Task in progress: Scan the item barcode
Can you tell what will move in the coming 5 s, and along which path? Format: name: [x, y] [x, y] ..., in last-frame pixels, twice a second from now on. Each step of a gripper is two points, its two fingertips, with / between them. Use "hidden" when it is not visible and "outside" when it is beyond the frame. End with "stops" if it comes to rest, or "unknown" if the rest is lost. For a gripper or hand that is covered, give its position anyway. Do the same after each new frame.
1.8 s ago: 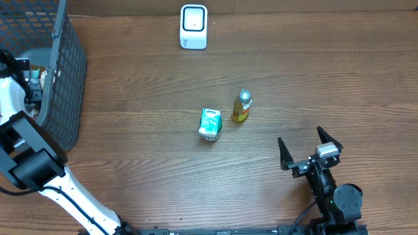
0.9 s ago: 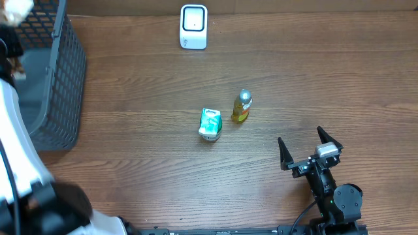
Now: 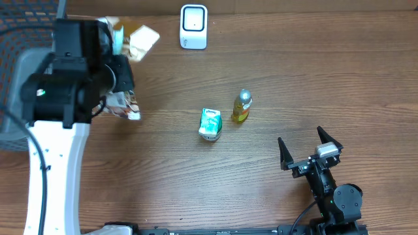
cream and brown snack pouch: [121, 69] [138, 110] [159, 123] [159, 125] [157, 129] [156, 132] stops
teal wrapped packet: [118, 52] [139, 97] hidden hidden hidden hidden [162, 126] stops
robot's left gripper: [117, 73]/[123, 72] [139, 111]/[144, 109] [153, 122]/[157, 121] [154, 127]/[159, 126] [155, 132]/[162, 130] [145, 137]/[170, 131] [140, 108]/[173, 101] [129, 112]/[162, 101] [135, 119]/[153, 111] [151, 137]/[165, 130] [150, 138]/[162, 131]

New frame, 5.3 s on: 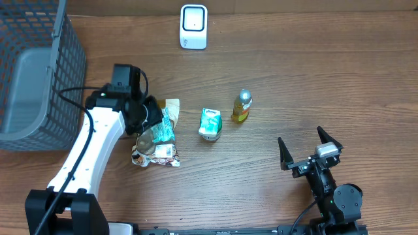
cream and brown snack pouch: [156, 133] [146, 135] [137, 137] [133, 136] stops
teal wrapped packet: [161, 126] [154, 131] [144, 132] [138, 129] stops
robot's left gripper: [153, 121]/[159, 118] [166, 132]/[168, 131] [160, 141]/[164, 139] [171, 83]/[188, 79] [228, 76]/[256, 87] [220, 79]/[248, 90] [115, 104]/[152, 96] [139, 125]/[158, 119] [204, 73]/[232, 77] [236, 75]/[266, 88] [231, 95]/[255, 107]

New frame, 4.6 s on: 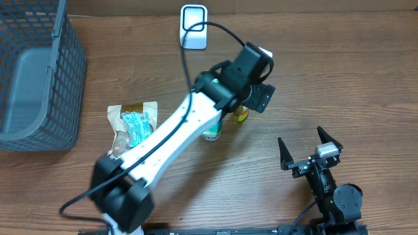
bottle of yellow liquid: [242, 107] [242, 107] [242, 107] [243, 105] [229, 91] [216, 101] [214, 113] stops
robot's left gripper: [236, 80]/[265, 93] [230, 96]/[254, 109] [234, 100]/[251, 109] [237, 101]/[248, 106] [216, 71]/[226, 73] [200, 99]/[204, 98] [200, 106]/[204, 105] stops

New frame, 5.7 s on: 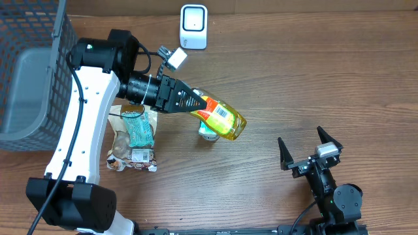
bottle of yellow liquid: [214, 114] [224, 122] [233, 128] [233, 128] [233, 128] [236, 132] [241, 136] [242, 129] [237, 105] [226, 81] [204, 55]
robot's left gripper: [201, 105]/[204, 104] [214, 114]/[217, 113] [219, 118]/[223, 117] [219, 118]/[223, 117] [219, 118]/[223, 117] [224, 123]/[228, 121] [231, 129]/[235, 129] [230, 123]/[235, 124] [223, 98]/[230, 98] [213, 71]/[220, 72] [181, 27]/[193, 29]

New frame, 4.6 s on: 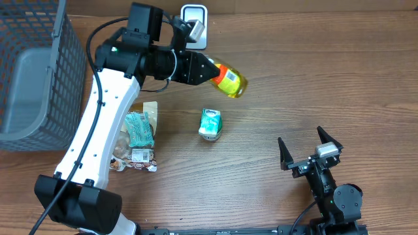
bottle of yellow liquid: [223, 76] [199, 50] [175, 24] [162, 5] [166, 0] hidden [180, 0] [182, 5] [182, 5] [184, 8] [189, 3]
robot's left gripper: [207, 70]/[215, 71] [172, 16]/[184, 18] [145, 2]/[160, 4] [147, 1]/[161, 4] outside/[169, 2] outside outside [186, 0]/[192, 7] outside/[191, 7] [186, 7]/[192, 14] outside/[198, 4]

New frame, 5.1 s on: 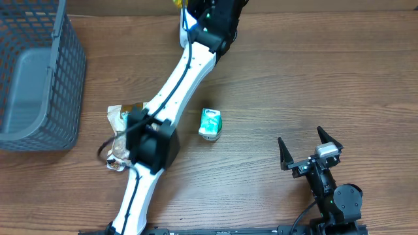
bottle of yellow liquid: [191, 1] [233, 46] [276, 91] [291, 113] [289, 115] [286, 108] [283, 100] [282, 100] [280, 104] stops
robot's left gripper: outside [241, 26]/[253, 32] [282, 90]/[292, 94] [287, 109]/[296, 113] [286, 107]/[295, 111] [282, 99]/[292, 103] [274, 89]/[284, 93] [278, 94]/[287, 98] [273, 93]/[291, 102] [271, 87]/[301, 102] [236, 73]/[273, 87]

